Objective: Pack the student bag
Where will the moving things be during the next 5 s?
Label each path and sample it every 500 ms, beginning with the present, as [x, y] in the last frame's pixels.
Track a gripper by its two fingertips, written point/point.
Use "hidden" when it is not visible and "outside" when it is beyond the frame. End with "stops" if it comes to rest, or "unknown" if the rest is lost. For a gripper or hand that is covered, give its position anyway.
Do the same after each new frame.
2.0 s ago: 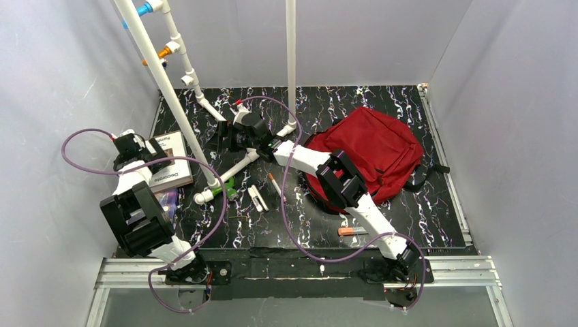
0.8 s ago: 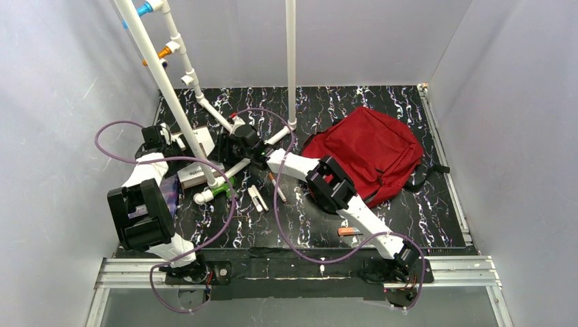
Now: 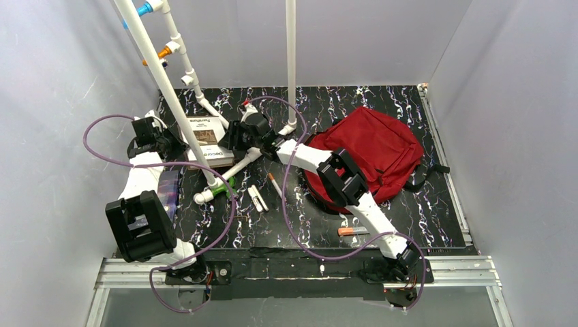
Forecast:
white Furniture Decorate book: [209, 141] [209, 136] [221, 130] [235, 132] [249, 133] [249, 140] [248, 144] [245, 144] [240, 142] [246, 132] [256, 126]
left gripper: [178, 135]/[187, 150] [183, 128]/[190, 144] [206, 129]/[197, 141] [219, 127]/[209, 138] [231, 128]/[221, 139] [227, 140]/[222, 148] [226, 146]/[222, 153] [225, 146]/[220, 152] [218, 143]/[213, 151] [171, 133]/[180, 149] [172, 121]/[178, 142]
right gripper: [228, 126]/[219, 145] [229, 114]/[220, 138] [253, 115]/[244, 139] [259, 120]/[246, 140] [274, 124]/[260, 141] [276, 131]/[261, 149] [271, 143]/[257, 155] [266, 145]/[254, 152] [264, 142]/[253, 148] [267, 129]/[258, 136] [275, 123]/[267, 130]

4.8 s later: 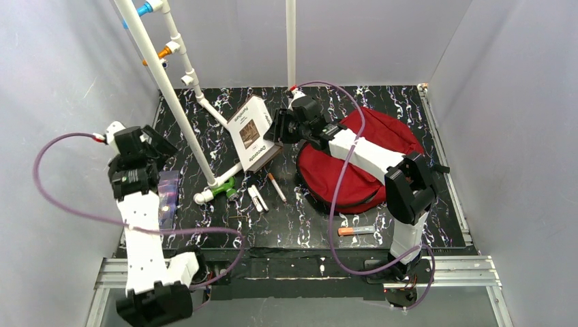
white Furniture Decorate book: [254, 134] [259, 114] [331, 113] [389, 124] [402, 139] [404, 154] [399, 162] [397, 169] [393, 182] [391, 189] [391, 190]
red backpack: [360, 160] [360, 160] [360, 160] [360, 160] [360, 160] [361, 155] [362, 149] [370, 148] stops
left gripper: [163, 136]/[176, 151] [186, 97]/[180, 129] [265, 154]/[251, 177] [318, 197]/[300, 210] [335, 207]/[317, 213] [331, 181]/[318, 188] [329, 151]/[320, 159] [351, 153]/[342, 160] [354, 151]/[344, 155] [354, 179]/[338, 191] [354, 173]/[334, 189]
right gripper: [272, 129]/[264, 137] [280, 113]/[271, 120] [346, 120]/[337, 131] [396, 138]/[387, 153] [407, 155]/[398, 169] [412, 165]/[403, 178] [410, 168]/[401, 182] [411, 175]/[402, 187] [412, 192]/[402, 200] [410, 196]/[400, 205] [409, 197]/[399, 205]

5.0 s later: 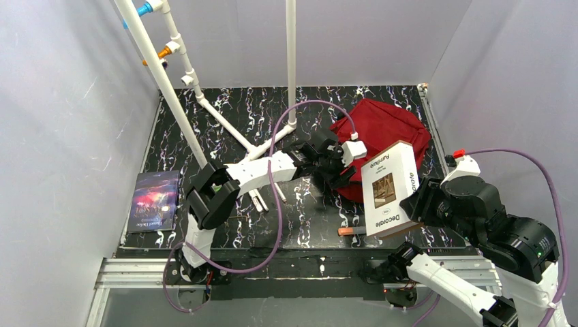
white Furniture Decorate book: [391, 190] [385, 197] [350, 201] [348, 175] [353, 169] [355, 167] [353, 163] [354, 165] [356, 161] stops
red backpack: [374, 150] [373, 151] [371, 154] [368, 157] [366, 155] [362, 156] stops
left gripper: [354, 172]/[334, 188] [351, 158]/[339, 165] [356, 140]/[346, 151] [358, 136]/[346, 146] [357, 139]/[344, 148] [357, 140]/[343, 150] [356, 142]/[341, 152] stops
right gripper: [409, 197]/[399, 205] [404, 203]/[393, 211] [372, 209]/[362, 211] [369, 190]/[359, 186] [367, 184]/[358, 178] [365, 181]/[357, 175] [363, 172]/[356, 170] [380, 176]/[371, 193] [374, 168]/[365, 181] [371, 168]/[363, 179] [374, 177]/[366, 187]

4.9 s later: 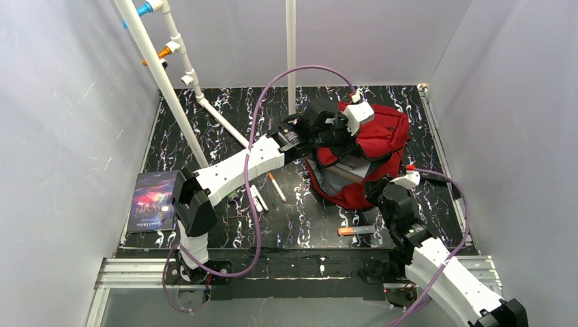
left gripper: [356, 145]/[340, 154] [356, 144]/[340, 154] [356, 144]/[340, 154] [356, 144]/[340, 154] [354, 147]/[339, 157] [349, 155]/[336, 166] [350, 158]/[333, 186] [279, 174]/[273, 206] [251, 186]/[253, 219] [232, 178]/[242, 205] [203, 164]/[221, 183]
right gripper: [373, 180]/[365, 190] [376, 169]/[367, 178] [374, 164]/[366, 173] [365, 174]/[355, 182] [371, 170]/[359, 181] [382, 157]/[366, 173] [394, 156]/[375, 177] [358, 147]/[342, 171] [326, 142]/[317, 171] [316, 140]/[311, 170] [316, 139]/[312, 169]

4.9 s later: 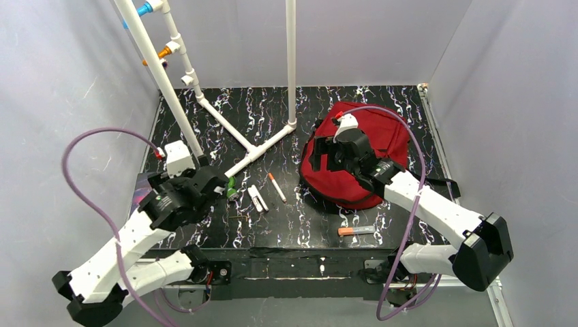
purple book: [154, 201] [154, 201] [154, 201] [158, 182] [166, 168] [169, 168] [174, 163] [193, 141] stops
left gripper: [207, 163]/[226, 182] [171, 171]/[186, 187] [147, 185]/[159, 198] [164, 169]/[175, 187] [177, 148]/[188, 165] [167, 152]/[176, 169] [166, 153]/[175, 171] [183, 142]/[189, 160] [177, 134]/[177, 153] [170, 126]/[166, 145] [171, 126]/[163, 146]
right gripper: [316, 139]/[312, 169] [316, 139]/[312, 170] [314, 140]/[311, 172] [311, 138]/[307, 169] [302, 135]/[299, 166] [296, 135]/[293, 164] [296, 136]/[293, 164] [284, 131]/[280, 161] [261, 131]/[255, 158] [238, 130]/[230, 155] [230, 130]/[222, 153]

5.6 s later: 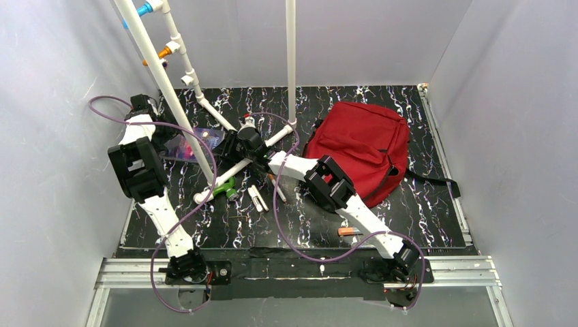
left gripper: [172, 126]/[163, 147] [172, 127]/[163, 147] [175, 129]/[166, 149] [179, 132]/[169, 151] [173, 122]/[166, 141] [169, 115]/[163, 133] [170, 118]/[163, 134] [172, 121]/[164, 138] [174, 125]/[165, 143] [171, 127]/[163, 146] [168, 129]/[160, 149]
right gripper: [228, 133]/[217, 152] [228, 133]/[216, 151] [227, 134]/[215, 150] [225, 136]/[214, 149] [220, 130]/[209, 140] [218, 126]/[207, 137] [221, 128]/[208, 146] [221, 129]/[208, 148] [223, 130]/[210, 148] stops

